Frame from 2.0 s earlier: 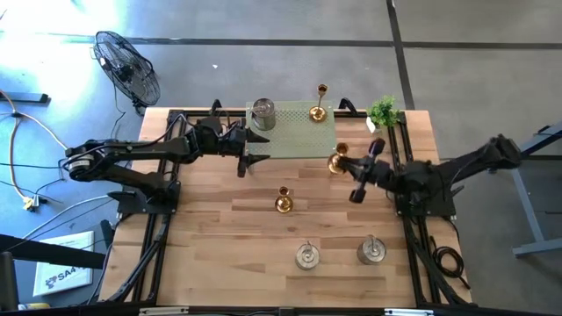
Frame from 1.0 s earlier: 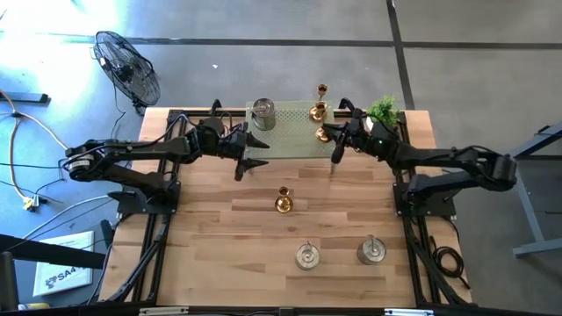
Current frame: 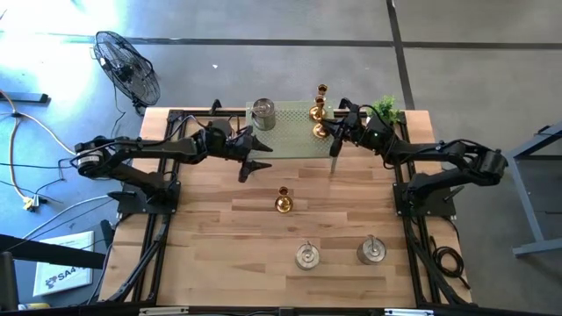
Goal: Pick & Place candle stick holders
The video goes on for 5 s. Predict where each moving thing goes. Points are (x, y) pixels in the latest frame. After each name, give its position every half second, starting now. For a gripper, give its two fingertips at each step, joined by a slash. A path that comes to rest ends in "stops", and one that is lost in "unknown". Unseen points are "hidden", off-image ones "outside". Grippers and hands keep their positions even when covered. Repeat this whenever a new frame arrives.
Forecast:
robot's left gripper: (273, 151)/(272, 165) (273, 151)/(272, 165) (273, 151)/(272, 165) (273, 152)/(271, 166) (273, 152)/(271, 166) (272, 153)/(271, 167) (272, 158)/(269, 172) (272, 159)/(269, 172) (272, 159)/(269, 172) (272, 159)/(269, 173) (274, 169)/(270, 183)
robot's right gripper: (320, 120)/(320, 120) (315, 121)/(315, 121) (314, 126)/(315, 123) (312, 129)/(316, 122) (313, 130)/(318, 119) (321, 135)/(326, 124) (329, 153)/(332, 140) (331, 154)/(334, 141) (330, 160)/(335, 139) (331, 176)/(331, 152) (335, 214)/(333, 189)

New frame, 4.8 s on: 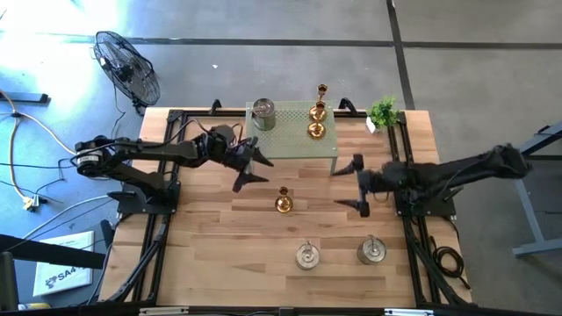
robot's left gripper: (273, 167)/(269, 181) (274, 168)/(271, 182) (276, 170)/(273, 185) (277, 174)/(273, 188) (271, 188)/(268, 203) (262, 212)/(258, 228) (253, 232)/(248, 248) stops
robot's right gripper: (333, 201)/(331, 176) (335, 228)/(332, 203) (331, 247)/(326, 223) (329, 258)/(321, 234) (329, 260)/(321, 236) (321, 261)/(314, 238) (311, 273)/(305, 249) (303, 281)/(297, 256) stops

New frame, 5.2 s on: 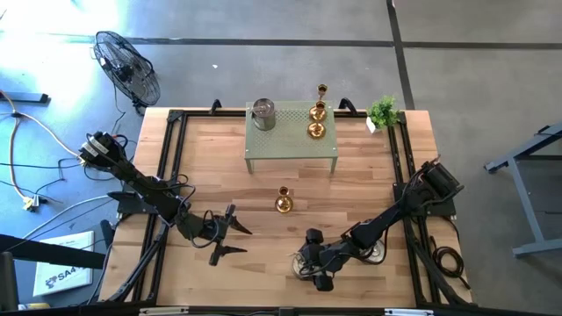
glass candle holder with wire handle: (305, 264) (303, 261) (302, 261) (302, 261) (302, 261) (302, 261) (302, 261) (299, 261) (290, 263) (281, 264) (279, 261)
robot's left gripper: (252, 235)/(248, 251) (252, 236)/(247, 252) (252, 236)/(247, 252) (252, 238)/(247, 254) (251, 242)/(245, 257) (250, 242)/(243, 260) (252, 233)/(245, 258) (252, 233)/(245, 258) (251, 235)/(244, 259) (252, 232)/(246, 257) (254, 224)/(251, 247)
robot's right gripper: (301, 280)/(297, 255) (298, 275)/(296, 250) (298, 274)/(296, 251) (298, 274)/(296, 251) (298, 274)/(296, 251) (298, 273)/(296, 251) (298, 273)/(296, 251) (296, 272)/(295, 250) (289, 277)/(286, 253) (277, 278)/(274, 252) (272, 273)/(270, 246)

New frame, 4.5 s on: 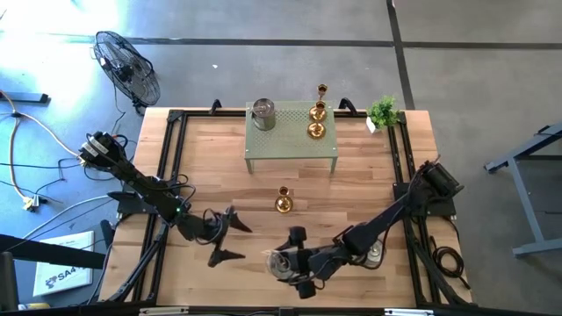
glass candle holder with wire handle: (281, 264) (279, 261) (277, 257) (276, 256) (275, 254) (274, 253) (273, 252) (272, 251) (271, 251) (273, 248) (271, 242)
robot's left gripper: (252, 232)/(246, 257) (254, 224)/(251, 247) (254, 222)/(251, 247) (262, 236)/(254, 262) (273, 238)/(268, 266) (276, 241)/(271, 268) (283, 238)/(278, 265) (282, 240)/(278, 264) (282, 238)/(278, 262) (281, 237)/(277, 261) (281, 232)/(278, 257)
robot's right gripper: (277, 278)/(274, 252) (272, 273)/(270, 246) (272, 271)/(271, 245) (271, 268)/(270, 242) (270, 267)/(269, 241) (270, 267)/(269, 241) (268, 264)/(268, 238) (269, 266)/(268, 240) (269, 267)/(267, 240) (277, 273)/(276, 242) (298, 291)/(298, 259)

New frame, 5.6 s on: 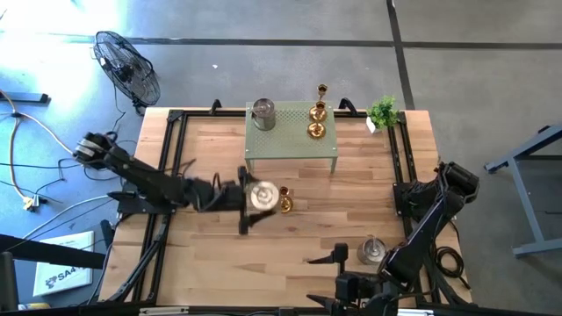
glass candle holder with wire handle: (263, 197) (274, 157) (282, 154) (278, 140) (275, 140) (270, 140) (270, 139) (273, 137) stops
robot's left gripper: (276, 185)/(277, 211) (282, 153)/(286, 174) (285, 146)/(294, 164) (278, 136)/(290, 151) (273, 136)/(285, 150) (269, 134)/(282, 148) (273, 133)/(286, 148) (272, 125)/(287, 140) (274, 118)/(289, 134) (277, 110)/(293, 127) (279, 98)/(297, 117)

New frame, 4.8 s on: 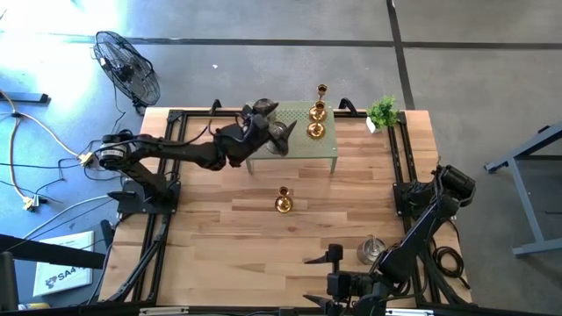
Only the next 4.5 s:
robot's left gripper: (279, 104)/(296, 121) (271, 105)/(287, 133) (250, 162)/(248, 191) (245, 201)/(238, 224) (258, 204)/(253, 226) (268, 205)/(267, 227) (272, 196)/(273, 219) (280, 197)/(281, 219) (283, 186)/(286, 207) (286, 190)/(288, 203)
robot's right gripper: (304, 295)/(305, 264) (304, 288)/(308, 258) (308, 282)/(314, 253) stops

